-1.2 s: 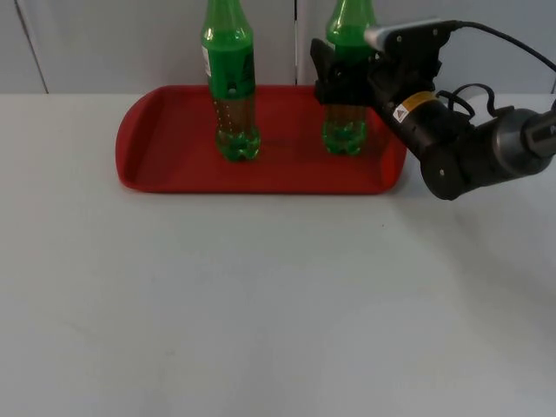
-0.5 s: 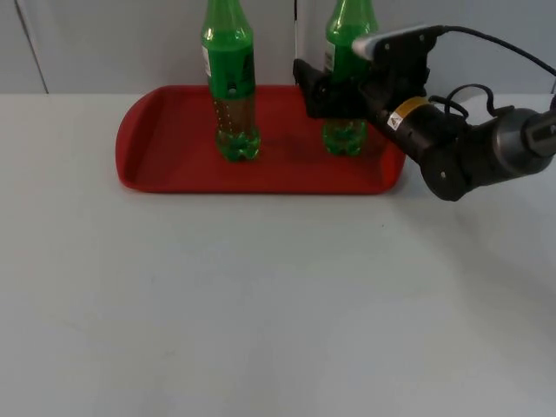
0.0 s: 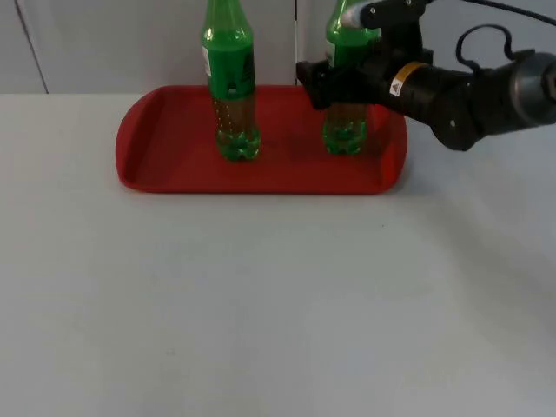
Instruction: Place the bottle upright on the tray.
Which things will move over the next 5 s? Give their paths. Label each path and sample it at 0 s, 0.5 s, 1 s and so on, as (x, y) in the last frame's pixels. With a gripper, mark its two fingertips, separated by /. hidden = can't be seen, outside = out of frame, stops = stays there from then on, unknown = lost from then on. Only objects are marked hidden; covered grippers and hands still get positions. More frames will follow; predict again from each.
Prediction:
robot's right gripper: (306, 66)/(359, 51) (321, 66)/(376, 55) (346, 95)/(405, 83) (396, 95)/(463, 82) (477, 82)/outside outside outside outside stops

